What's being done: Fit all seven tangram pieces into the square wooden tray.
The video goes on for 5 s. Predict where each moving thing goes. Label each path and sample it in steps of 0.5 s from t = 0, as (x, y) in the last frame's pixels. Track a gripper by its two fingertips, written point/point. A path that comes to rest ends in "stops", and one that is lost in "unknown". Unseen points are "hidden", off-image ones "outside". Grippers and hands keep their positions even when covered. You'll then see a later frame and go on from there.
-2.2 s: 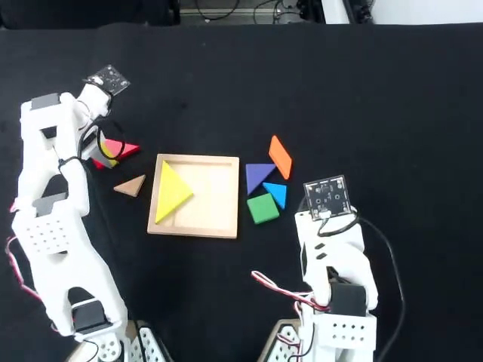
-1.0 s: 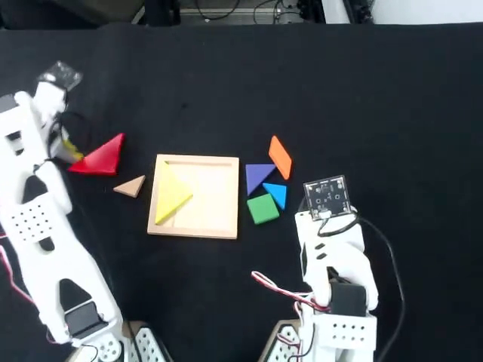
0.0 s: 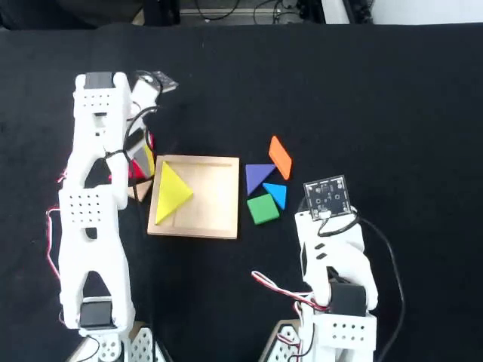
large red triangle: (136, 161) (137, 159) (138, 157) (136, 153) (128, 146) (125, 144) stops
left gripper: (150, 176)/(125, 167) (147, 172)/(121, 163) (144, 169)/(117, 159) (143, 164)/(114, 154) (145, 156)/(111, 148) (151, 159)/(116, 148) (152, 162)/(118, 148) (148, 158)/(118, 148) (146, 156)/(118, 148) (145, 156)/(118, 148) (145, 152)/(118, 146)

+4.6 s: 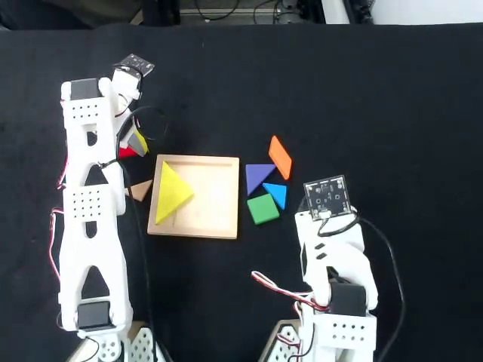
large red triangle: (125, 144) (123, 143) (122, 141) (178, 175) (212, 196) stops
left gripper: (145, 155)/(118, 148) (145, 152)/(118, 146) (146, 148)/(119, 144) (162, 182)/(165, 173) (171, 194)/(191, 184) (170, 178)/(187, 172) (169, 170)/(184, 165) (159, 159)/(173, 155) (120, 166)/(129, 164) (76, 198)/(83, 196) (78, 216)/(86, 214)
right gripper: (313, 265)/(326, 264) (313, 265)/(326, 264) (313, 265)/(326, 264) (313, 265)/(326, 264) (313, 265)/(326, 264) (313, 265)/(326, 264) (313, 265)/(326, 264) (313, 265)/(326, 264) (306, 268)/(318, 265) (285, 257)/(296, 251) (259, 221)/(269, 216)

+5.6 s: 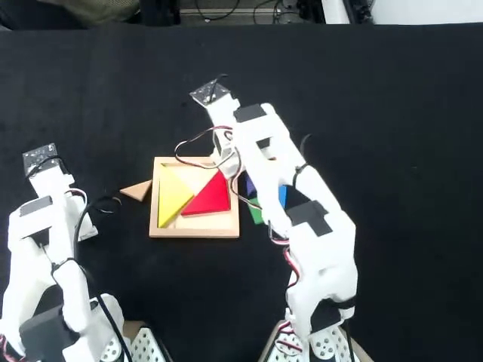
large red triangle: (211, 197) (204, 204) (201, 207) (201, 207) (205, 203) (208, 200) (208, 200) (204, 205) (200, 209) (197, 214) (193, 218)
square wooden tray: (195, 197) (195, 197) (195, 197) (195, 197) (195, 197) (195, 197) (195, 197) (194, 201) (193, 204) (192, 208) (190, 209)
large yellow triangle: (171, 195) (170, 196) (170, 196) (170, 196) (170, 196) (170, 196) (170, 196) (168, 199) (166, 202) (165, 205) (164, 205)
right gripper: (228, 178)/(236, 173) (206, 193)/(215, 187) (205, 201)/(212, 194) (210, 216)/(216, 207) (214, 217)/(219, 206) (209, 206)/(216, 197) (198, 197)/(209, 190) (197, 204)/(207, 197) (196, 212)/(206, 204) (195, 219)/(204, 210) (195, 221)/(204, 212)

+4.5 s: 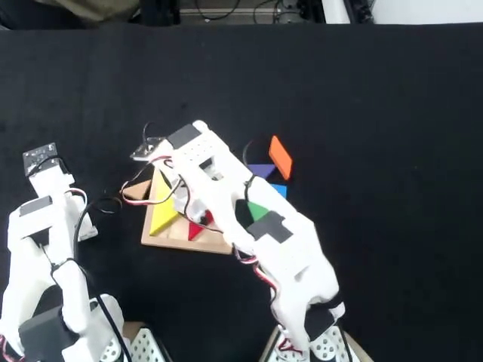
large red triangle: (197, 214) (193, 218) (189, 222) (187, 223) (187, 223) (187, 223) (187, 222) (193, 217) (208, 206) stops
right gripper: (195, 219)/(204, 210) (195, 221)/(204, 212) (195, 222)/(204, 213) (196, 220)/(205, 212) (205, 204)/(214, 196) (200, 219)/(209, 209) (195, 235)/(204, 223) (196, 239)/(205, 224) (208, 224)/(217, 208) (209, 228)/(217, 208) (209, 232)/(217, 207)

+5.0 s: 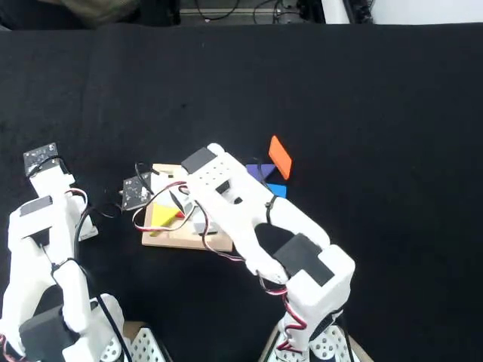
large red triangle: (207, 206) (207, 206) (207, 206) (207, 212) (207, 223) (210, 232) (214, 240) (214, 248) stops
square wooden tray: (191, 207) (191, 207) (191, 207) (191, 207) (191, 207) (195, 212) (202, 219) (207, 226) stops
large yellow triangle: (165, 204) (165, 204) (165, 204) (165, 204) (165, 204) (169, 207) (174, 211) hidden hidden hidden hidden
green square: hidden (263, 209) (263, 209) (263, 209) (263, 209) (264, 210) (268, 212) (277, 215) stops
left gripper: (80, 239)/(90, 236) (80, 239)/(90, 236) (80, 239)/(90, 236) (71, 241)/(81, 237) (57, 245)/(66, 239) stops
right gripper: (209, 232)/(217, 207) (209, 227)/(217, 204) (211, 226)/(217, 204) (211, 224)/(215, 203) (208, 220)/(211, 201) (210, 222)/(212, 204) (215, 234)/(217, 216) (226, 274)/(229, 249) (222, 268)/(227, 245) (218, 262)/(225, 240) (217, 257)/(224, 236)

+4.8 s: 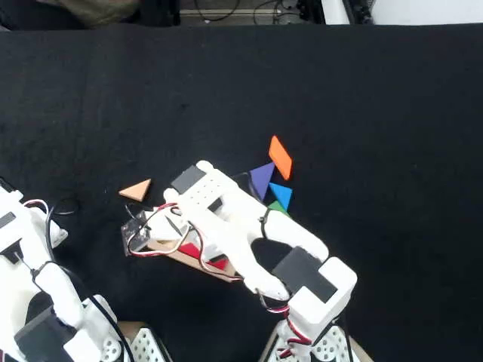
large red triangle: (214, 249) (215, 249) (214, 248) (208, 243) (204, 238) hidden hidden hidden hidden (216, 237) (217, 213)
right gripper: (216, 259)/(223, 238) (219, 255)/(225, 235) (223, 263)/(229, 240) (219, 264)/(226, 240) (216, 258)/(224, 235) (218, 259)/(226, 236) (222, 265)/(229, 240) (225, 269)/(231, 244) (225, 269)/(231, 244) (223, 259)/(229, 237) (223, 234)/(229, 213)

